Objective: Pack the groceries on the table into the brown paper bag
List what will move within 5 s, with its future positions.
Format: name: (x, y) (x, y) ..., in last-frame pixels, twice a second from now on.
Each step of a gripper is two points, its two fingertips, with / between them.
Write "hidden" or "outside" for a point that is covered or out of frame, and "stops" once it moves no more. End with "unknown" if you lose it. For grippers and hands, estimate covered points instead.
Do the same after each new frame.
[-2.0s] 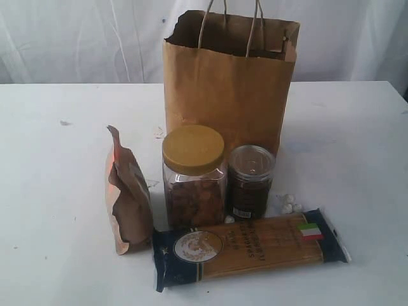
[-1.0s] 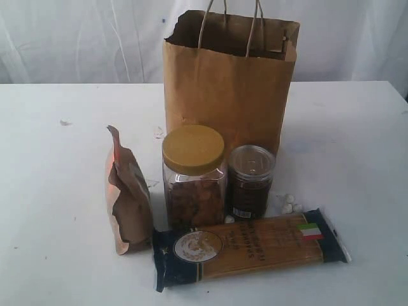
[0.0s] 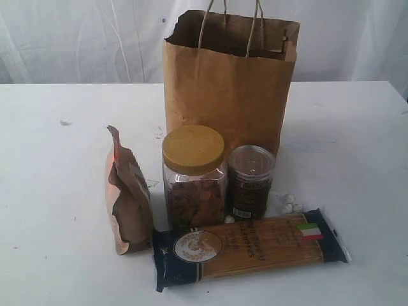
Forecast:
brown paper pouch: (129, 193) (129, 193) (129, 193) (128, 194) (126, 197) (115, 201) (107, 206) (113, 210) (111, 214) (108, 216) (100, 205)
robot's left gripper: outside (42, 111)/(44, 112) (82, 69)/(85, 70) (132, 27)/(168, 42) (100, 98)/(152, 113) (107, 125)/(156, 141) (110, 132)/(158, 148) (124, 142)/(171, 159) (133, 144)/(163, 159) (136, 146)/(162, 158) (128, 138)/(152, 152)

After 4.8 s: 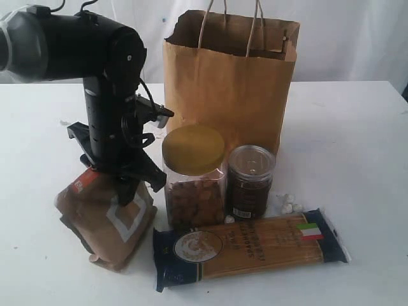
brown paper pouch: (106, 215) (91, 188) (75, 158) (74, 131) (112, 84) (151, 37) (185, 1) (199, 7) (208, 10) (217, 24) (220, 27)
robot's left gripper: (134, 145)/(159, 157) (120, 114)/(143, 128) (105, 82)/(130, 96) (73, 26)/(98, 47) outside outside outside outside outside outside outside

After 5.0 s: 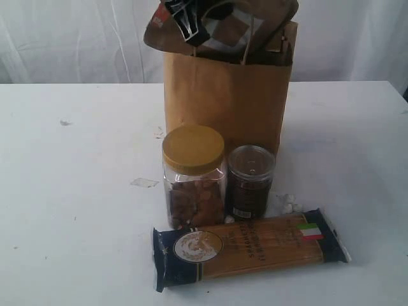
brown paper pouch: (220, 27) (220, 29) (220, 86) (219, 93) stops

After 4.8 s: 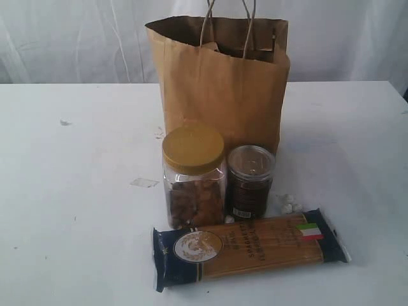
robot's right gripper: outside outside outside outside outside outside outside outside (362, 201)/(362, 201) (334, 228)/(334, 228) (277, 189)/(304, 169)

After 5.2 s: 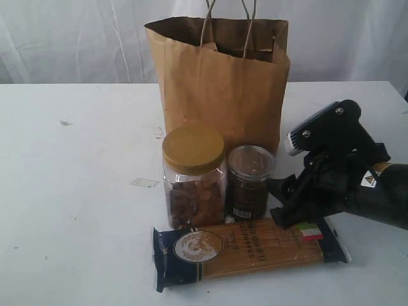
dark can with silver lid: (250, 183) (250, 183) (250, 183) (250, 183) (250, 183) (248, 184) (247, 186) (247, 187) (251, 192) (260, 200) (275, 180)
robot's right gripper: (269, 187)/(304, 164) (266, 184)/(302, 160) (243, 215)/(275, 187) (233, 195)/(274, 171) (229, 176)/(271, 153) (229, 174)/(269, 159) (231, 175)/(272, 161) (232, 188)/(274, 171) (236, 185)/(278, 164) (239, 182)/(282, 159) (257, 196)/(302, 170)

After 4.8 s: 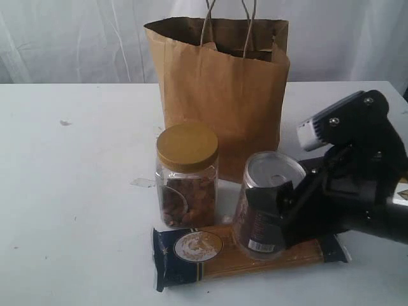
dark can with silver lid: (267, 206) (286, 141) (305, 76) (305, 34) (275, 27) (245, 20) (235, 21) (247, 30) (246, 33) (244, 36) (245, 41)
robot's right gripper: (250, 197)/(294, 171) (258, 195)/(304, 173) (256, 98)/(311, 84) outside outside outside outside outside outside outside (230, 3)/(268, 8)

